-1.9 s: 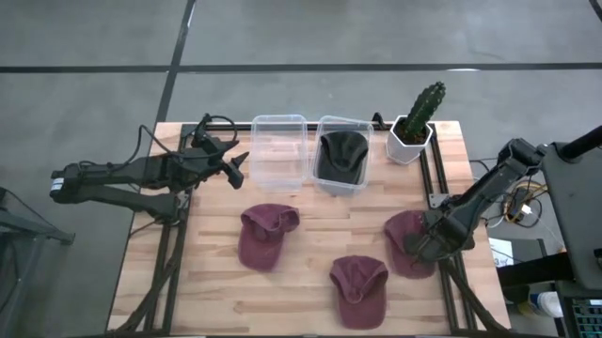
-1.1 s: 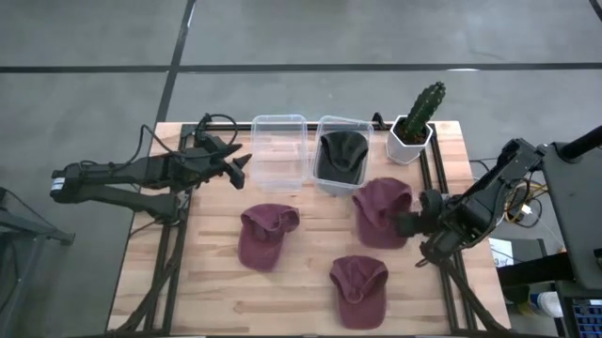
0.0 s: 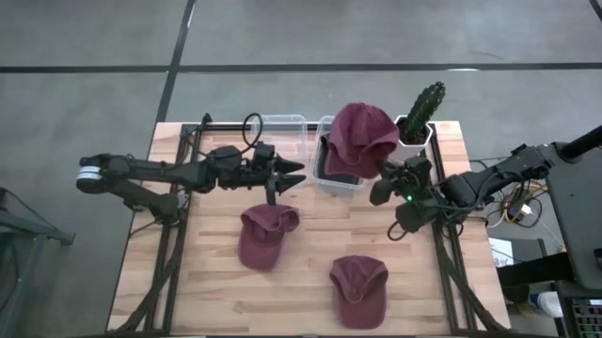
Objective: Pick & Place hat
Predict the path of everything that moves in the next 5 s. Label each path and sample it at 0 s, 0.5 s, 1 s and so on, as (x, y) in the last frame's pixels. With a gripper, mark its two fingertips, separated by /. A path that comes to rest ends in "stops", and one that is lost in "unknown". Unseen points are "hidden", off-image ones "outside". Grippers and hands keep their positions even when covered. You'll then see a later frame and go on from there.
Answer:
maroon baseball cap: (360, 141) (356, 142) (352, 143) (348, 145) (345, 146) (334, 151) (331, 149) (313, 146) (295, 142) (284, 141) (283, 143)
robot's left gripper: (303, 166)/(305, 176) (319, 158)/(323, 169) (313, 150)/(320, 161) (313, 147)/(320, 158) (313, 145)/(320, 156) (318, 150)/(321, 155) (315, 149)/(315, 149) (286, 129)/(286, 129) (270, 130)/(270, 130) (271, 139)/(271, 139) (270, 139)/(271, 139)
robot's right gripper: (377, 161)/(378, 161) (371, 164)/(371, 164) (368, 166)/(368, 166) (365, 166)/(365, 166) (362, 168)/(363, 168) (352, 173)/(353, 173) (350, 177)/(353, 176) (352, 181)/(360, 176) stops

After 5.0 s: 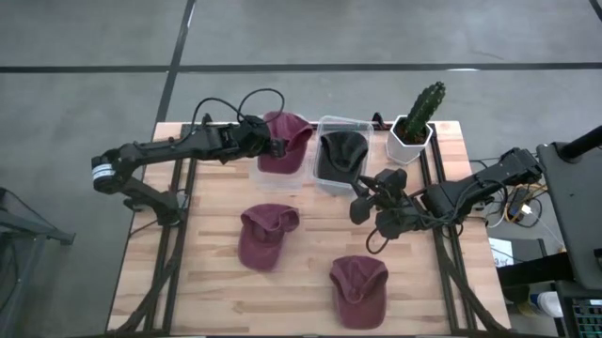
robot's left gripper: (270, 139)/(271, 139) (267, 138)/(272, 139) (263, 133)/(272, 136) (260, 124)/(268, 127) (258, 121)/(266, 124) (254, 129)/(262, 133) (266, 101)/(274, 106) (262, 97)/(270, 101) (256, 96)/(267, 103) (257, 100)/(269, 108) (255, 105)/(266, 114)

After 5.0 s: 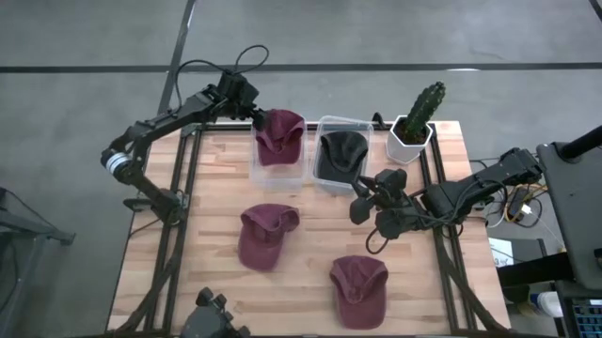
robot's left gripper: (255, 105)/(266, 114) (255, 105)/(266, 114) (250, 108)/(262, 113) (250, 116)/(264, 120) (254, 121)/(267, 125) (253, 124)/(267, 127) (254, 124)/(264, 126) (259, 120)/(264, 120) (262, 122)/(265, 123) stops

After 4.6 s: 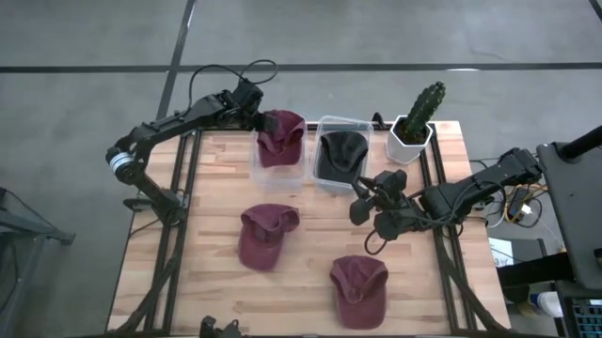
maroon baseball cap: (280, 138) (280, 140) (280, 142) (280, 149) (280, 157) stops
robot's left gripper: (262, 122)/(265, 123) (261, 123)/(271, 126) (258, 126)/(268, 129) (260, 129)/(271, 133) (263, 132)/(273, 136) (247, 136)/(258, 141) (226, 168)/(238, 172) (217, 205)/(230, 208) (222, 216)/(234, 217) (227, 224)/(240, 226) (235, 221)/(248, 222)
robot's right gripper: (353, 183)/(359, 179) (353, 183)/(359, 179) (353, 183)/(359, 179) (353, 183)/(359, 179) (353, 183)/(358, 179) (352, 184)/(358, 180) (352, 186)/(357, 182) (375, 177)/(380, 172) (379, 183)/(383, 178) (379, 192)/(380, 188) (379, 196)/(380, 191)

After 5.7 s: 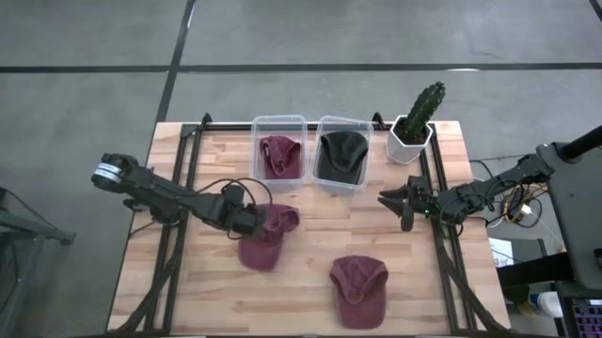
maroon baseball cap: (266, 236) (267, 238) (268, 240) (266, 243) (263, 247) (266, 235) (285, 201) (276, 147) (287, 129) (287, 132) (288, 136)
robot's left gripper: (240, 207)/(253, 209) (244, 215)/(256, 216) (245, 224)/(257, 225) (253, 225)/(253, 225) (254, 226)/(254, 226) (260, 216)/(260, 216) (272, 183)/(272, 183) (254, 135)/(254, 135) (267, 116)/(267, 116) (274, 118)/(274, 118) (271, 125)/(272, 124)

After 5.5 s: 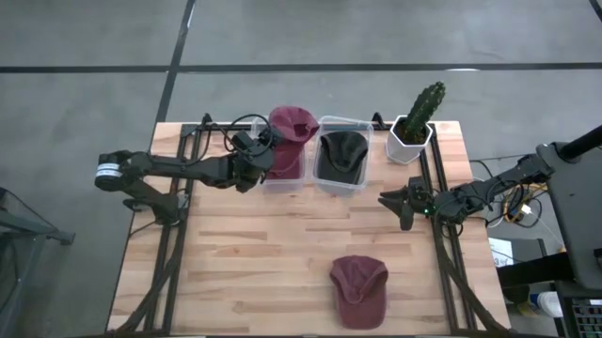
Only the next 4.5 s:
maroon baseball cap: (288, 140) (288, 140) (288, 140) (287, 142) (280, 147) stops
robot's left gripper: (273, 126)/(273, 125) (273, 127)/(274, 126) (272, 128)/(275, 125) (270, 128)/(276, 124) (261, 117)/(268, 114) (284, 124)/(292, 127) (260, 152)/(268, 156) (244, 171)/(252, 174) (244, 187)/(251, 191) (237, 189)/(244, 193)
robot's right gripper: (379, 199)/(380, 195) (379, 199)/(380, 195) (379, 199)/(380, 195) (379, 199)/(380, 195) (379, 199)/(380, 195) (378, 203)/(379, 199) (378, 206)/(379, 202) (378, 212)/(378, 208) (375, 230)/(373, 225) (370, 243)/(367, 238)

